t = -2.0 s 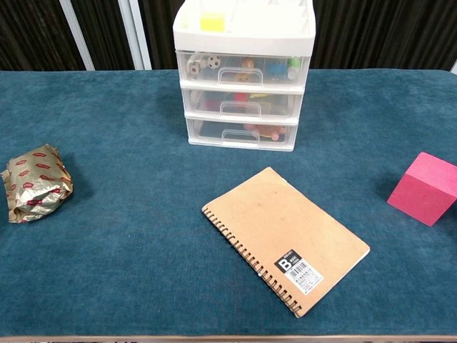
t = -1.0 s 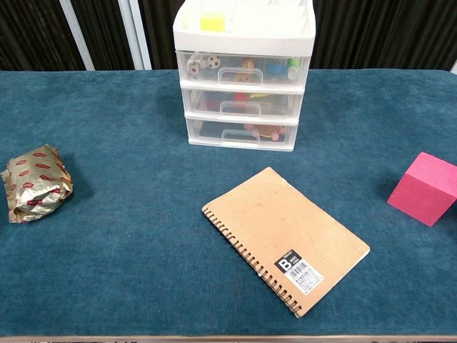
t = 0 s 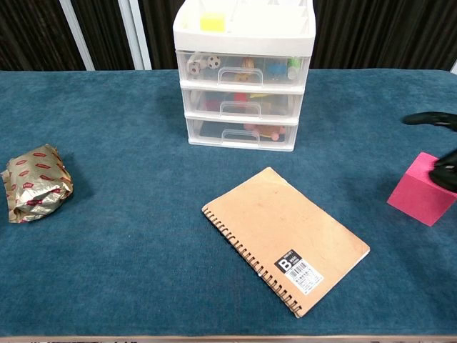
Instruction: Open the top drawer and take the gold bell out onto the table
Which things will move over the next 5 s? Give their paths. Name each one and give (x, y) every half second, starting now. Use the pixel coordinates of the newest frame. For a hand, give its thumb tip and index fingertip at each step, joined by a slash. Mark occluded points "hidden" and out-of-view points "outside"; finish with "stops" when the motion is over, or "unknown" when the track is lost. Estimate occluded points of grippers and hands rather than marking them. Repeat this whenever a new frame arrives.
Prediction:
gold bell: (248, 64) (248, 64) (248, 64) (248, 64) (248, 64) (248, 64) (246, 64) (246, 64) (244, 66) (241, 70) (239, 73)
clear plastic drawer: (243, 69) (243, 69) (243, 69) (243, 69) (243, 69) (242, 68) (241, 68) (241, 68) (238, 69) (234, 71) (232, 73)
robot hand: (431, 174)/(404, 120) (330, 148)/(319, 104) (266, 134)/(264, 96) (236, 118)/(239, 84) (228, 112)/(233, 80) (219, 110)/(224, 79) (215, 107)/(221, 77) (216, 107)/(219, 79) (210, 111)/(216, 80) (206, 115)/(210, 83) (205, 118)/(207, 85)

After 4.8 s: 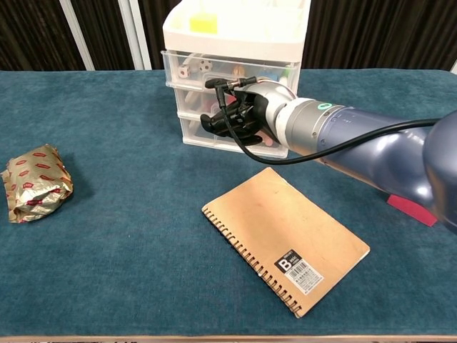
gold bell: (239, 72) (238, 74) (238, 75) (239, 76) (239, 76) (239, 76) hidden hidden hidden (233, 89) (231, 95)
clear plastic drawer: (233, 72) (231, 74) (231, 76) (231, 77) (231, 77) (231, 77) (231, 77) (229, 80) (228, 84) (226, 89) (225, 93)
robot hand: (204, 117)/(207, 84) (205, 119)/(206, 86) (211, 119)/(207, 90) (221, 124)/(215, 93) (253, 107)/(239, 74) (257, 78)/(237, 57) (235, 74)/(216, 61) (226, 80)/(208, 71) (224, 87)/(204, 83) (227, 92)/(204, 90) (228, 95)/(203, 96)

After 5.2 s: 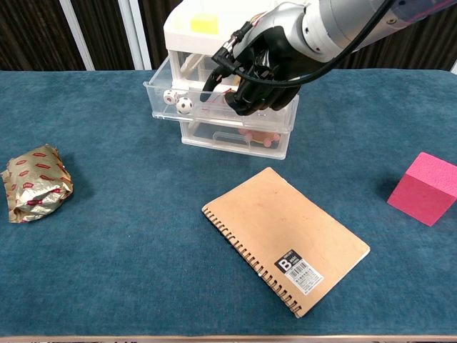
gold bell: (231, 98) (229, 103) (228, 105) (229, 107) stops
robot hand: (228, 96)/(203, 99) (226, 98)/(200, 102) (227, 99)/(201, 104) (228, 100)/(203, 101) (231, 91)/(208, 64) (231, 69)/(193, 19) (212, 84)/(178, 43) (215, 91)/(183, 56) (222, 94)/(185, 61) (227, 101)/(185, 68) (225, 107)/(181, 75)

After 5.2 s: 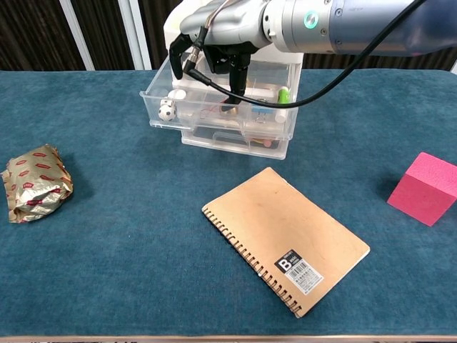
robot hand: (224, 108)/(179, 77) (223, 108)/(178, 79) (228, 106)/(179, 78) (234, 109)/(184, 84) (237, 112)/(192, 93) (236, 111)/(199, 97) (235, 110)/(205, 99) (235, 110)/(210, 100) (234, 111)/(213, 102) stops

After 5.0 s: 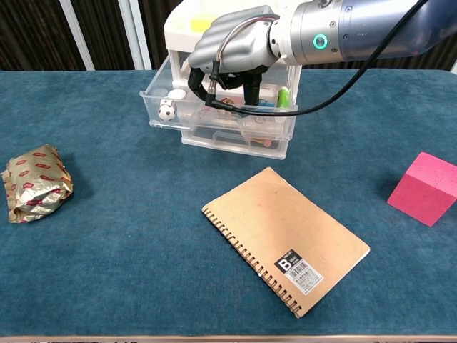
gold bell: (226, 108) (224, 108) (226, 95) (246, 60) (321, 38) (370, 95) (380, 142) (372, 161) (358, 165) (350, 168) (351, 172)
robot hand: (235, 113)/(215, 104) (233, 113)/(213, 103) (234, 101)/(215, 89) (256, 67)/(234, 52) (332, 45)/(310, 31) (381, 103)/(360, 89) (390, 150)/(371, 135) (381, 169)/(365, 154) (365, 173)/(351, 158) (358, 174)/(344, 160) (359, 178)/(345, 165)

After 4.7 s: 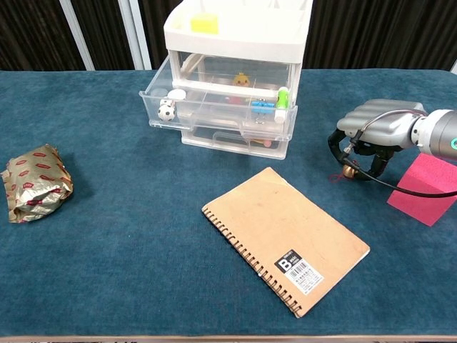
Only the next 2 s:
gold bell: (350, 169) (353, 174) (356, 177) stops
robot hand: (358, 176)/(343, 162) (362, 180)/(343, 164) (372, 180)/(334, 153) (397, 143)/(357, 109) (448, 54)/(410, 11)

